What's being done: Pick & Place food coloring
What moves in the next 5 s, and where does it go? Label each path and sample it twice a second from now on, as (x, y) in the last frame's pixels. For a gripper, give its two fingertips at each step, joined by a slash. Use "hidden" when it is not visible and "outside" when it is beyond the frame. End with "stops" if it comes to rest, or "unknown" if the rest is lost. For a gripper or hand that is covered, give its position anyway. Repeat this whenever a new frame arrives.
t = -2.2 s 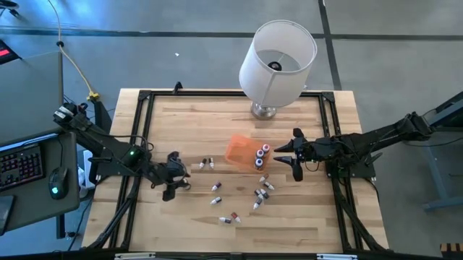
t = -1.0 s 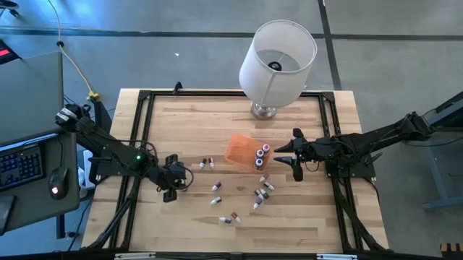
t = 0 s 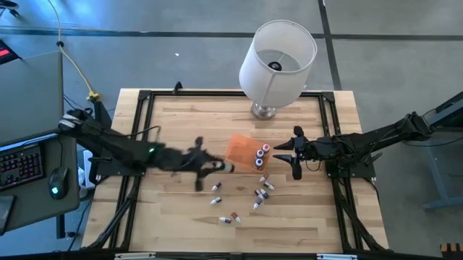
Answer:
dark food coloring bottle: (229, 168) (242, 156) (255, 144) stops
robot's left gripper: (225, 158)/(226, 164) (249, 139)/(250, 144) (260, 140)/(260, 145) (259, 141)/(259, 146) (262, 139)/(263, 145) (244, 132)/(245, 139) (208, 140)/(210, 148) (198, 153)/(201, 159) (199, 156)/(202, 161) stops
robot's right gripper: (273, 155)/(273, 148) (273, 156)/(273, 149) (273, 156)/(274, 149) (273, 157)/(274, 150) (273, 157)/(274, 150) (274, 162)/(274, 155) (270, 176)/(269, 169) (265, 173)/(265, 167) (265, 180)/(267, 174) (266, 187)/(268, 182) (269, 187)/(270, 182)

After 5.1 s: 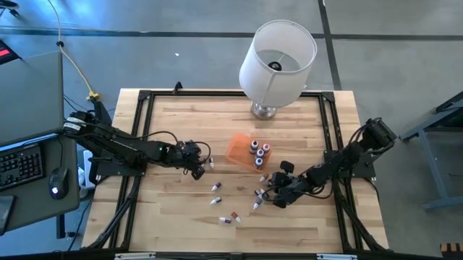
white-capped food coloring bottle: (270, 186) (250, 174) hidden hidden hidden (241, 156) (241, 156) (240, 156) (240, 156) hidden hidden
robot's left gripper: (200, 158)/(204, 162) (200, 157)/(204, 162) (201, 157)/(205, 162) (202, 158)/(206, 163) (200, 160)/(204, 165) (205, 162)/(207, 163) (231, 152)/(232, 155) (234, 146)/(236, 150) (242, 144)/(245, 150) stops
robot's right gripper: (269, 186)/(270, 183) (250, 181)/(251, 178) (240, 155)/(240, 152) (239, 156)/(240, 151) (239, 160)/(239, 154) (260, 174)/(260, 167) (267, 191)/(266, 185) (267, 185)/(266, 179) (269, 183)/(269, 176) (266, 180)/(266, 170) (263, 182)/(263, 175)

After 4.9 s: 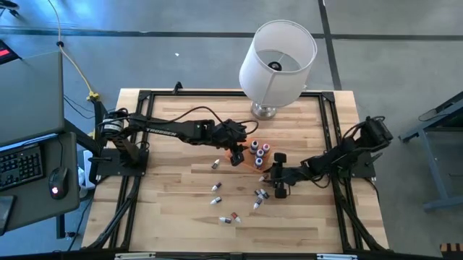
red-brown food coloring bottle: (263, 178) (261, 186) hidden hidden (250, 155) stops
robot's left gripper: (246, 142)/(248, 148) (223, 136)/(226, 142) (216, 138)/(218, 145) (204, 139)/(207, 146) (207, 156)/(211, 160) (212, 159)/(216, 164) (213, 158)/(217, 163) (213, 161)/(216, 166) (213, 160)/(217, 165) (216, 163)/(218, 165) (239, 154)/(241, 157)
robot's right gripper: (263, 181)/(263, 174) (261, 190)/(261, 187) (245, 159)/(245, 154) (246, 153)/(246, 146) (257, 170)/(257, 163) (270, 187)/(270, 180) stops

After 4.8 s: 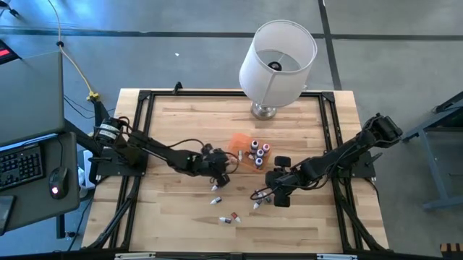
navy food coloring bottle: (267, 198) (267, 198) (267, 198) (267, 198) hidden hidden hidden (237, 167) hidden hidden hidden
blue food coloring bottle: (258, 203) (258, 203) (258, 203) (258, 203) (258, 203) (258, 203) (254, 207) stops
robot's left gripper: (228, 160)/(230, 163) (243, 151)/(245, 154) (242, 149)/(243, 153) (241, 146)/(244, 154) (231, 140)/(234, 148) (226, 145)/(229, 154) (222, 150)/(224, 159) (219, 153)/(220, 163) (217, 154)/(219, 164) (211, 161)/(214, 171) (214, 178)/(217, 187)
robot's right gripper: (270, 187)/(270, 180) (269, 187)/(270, 180) (270, 191)/(270, 184) (270, 198)/(271, 191) (268, 203)/(269, 197) (265, 202)/(267, 196) (263, 201)/(263, 198) (237, 167)/(237, 163) (241, 152)/(241, 147) (244, 159)/(244, 152) (250, 178)/(249, 172)

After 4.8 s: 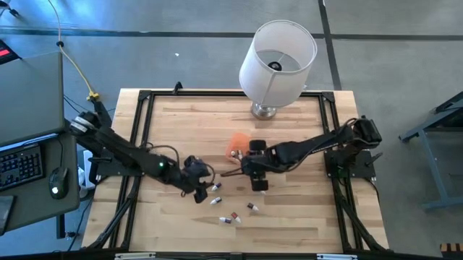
robot's left gripper: (211, 175)/(214, 184) (216, 180)/(219, 189) (216, 179)/(220, 187) (216, 173)/(220, 181) (215, 173)/(218, 177) (221, 175)/(221, 175) (221, 168)/(221, 168) (221, 165)/(221, 165) (219, 166)/(219, 168) (211, 173)/(209, 178) (212, 175)/(210, 180)
robot's right gripper: (248, 170)/(248, 163) (253, 190)/(252, 183) (255, 195)/(254, 188) stops

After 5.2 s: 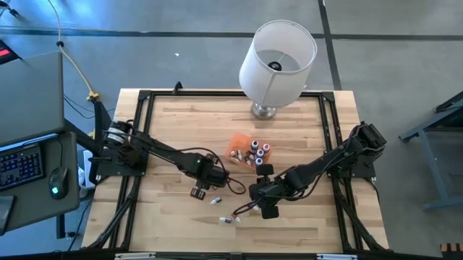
purple food coloring bottle: (213, 186) (216, 187) (219, 187) hidden hidden (245, 144) (245, 144) (245, 144) hidden hidden hidden
robot's left gripper: (211, 177)/(209, 182) (212, 177)/(210, 182) (218, 179)/(217, 182) (238, 154)/(238, 158) (239, 145)/(240, 151) (237, 134)/(238, 142) (203, 129)/(207, 136) (185, 152)/(189, 158) (199, 162)/(203, 168) (208, 163)/(211, 170) (208, 166)/(212, 172)
robot's right gripper: (256, 197)/(255, 190) (256, 197)/(255, 190) (258, 199)/(257, 192) (269, 197)/(269, 190) (267, 191)/(268, 184) (262, 191)/(263, 185) (261, 190)/(262, 185) (259, 193)/(259, 190) (238, 165)/(238, 161) (241, 146)/(242, 142) (238, 156)/(239, 148)

